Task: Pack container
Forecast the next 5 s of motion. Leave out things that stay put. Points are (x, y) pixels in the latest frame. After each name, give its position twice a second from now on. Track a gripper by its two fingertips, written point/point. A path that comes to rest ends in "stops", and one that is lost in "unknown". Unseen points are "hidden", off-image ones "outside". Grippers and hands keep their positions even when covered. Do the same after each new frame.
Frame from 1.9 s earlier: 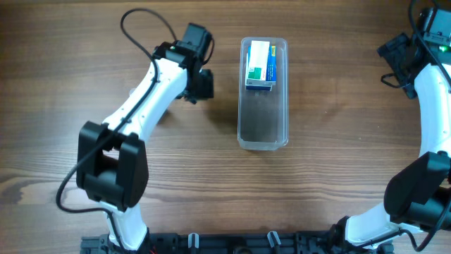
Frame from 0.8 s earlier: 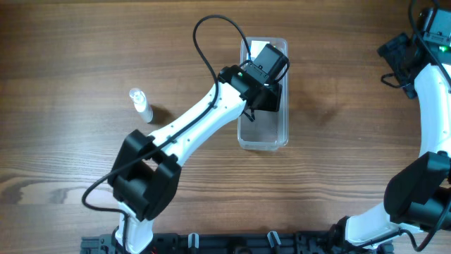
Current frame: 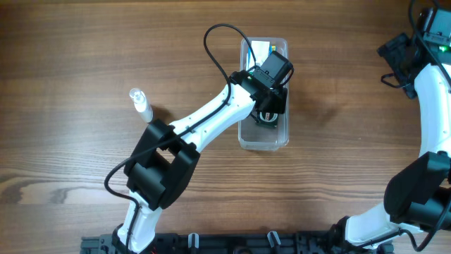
robot's left gripper: (260, 101)/(282, 103) (259, 95)/(284, 99) (154, 80)/(197, 77) (118, 99)/(155, 87) (119, 96)/(154, 90) (131, 99)/(162, 95) (127, 104)/(157, 98) (129, 109)/(158, 103) (133, 108)/(152, 104) (136, 107)/(149, 105) (137, 106)/(148, 104)

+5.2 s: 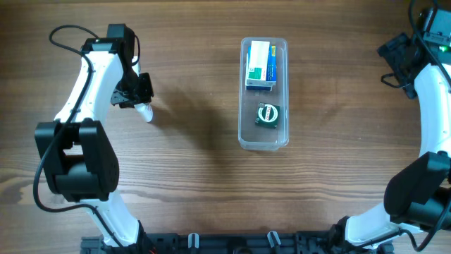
small white spray bottle: (142, 105) (178, 102) (214, 99) (249, 97) (250, 99) (251, 102) stops
robot's left gripper: (137, 106)/(148, 104) (137, 104)/(147, 102) (157, 84)/(169, 83) (239, 92)/(250, 94) (251, 97)/(262, 98) (248, 90)/(259, 92) (248, 98)/(259, 100) (246, 99)/(260, 101) (235, 80)/(269, 84) (150, 88)/(192, 82) (171, 118)/(207, 117)

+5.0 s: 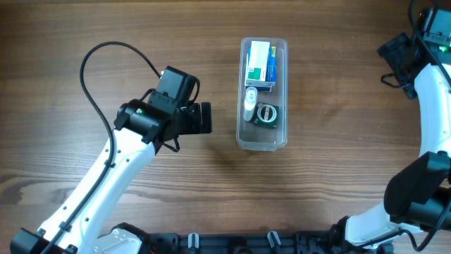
robot's left gripper: (171, 118)/(207, 117) (179, 105)/(214, 111) (144, 124)/(180, 130) (133, 132)/(169, 136) (121, 135)/(157, 135) stops
robot's right gripper: (390, 53)/(411, 83) (390, 53)/(411, 83) (390, 53)/(411, 83) (390, 53)/(411, 83) (390, 53)/(411, 83) (390, 53)/(411, 83) (390, 53)/(411, 83) (369, 28)/(396, 59) (350, 64)/(381, 91) (346, 120)/(372, 133) (343, 123)/(377, 129)

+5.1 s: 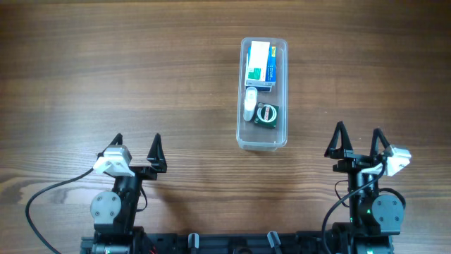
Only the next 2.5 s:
robot's right gripper: (341, 123)/(375, 129) (333, 124)/(368, 125) (323, 129)/(359, 129) stops

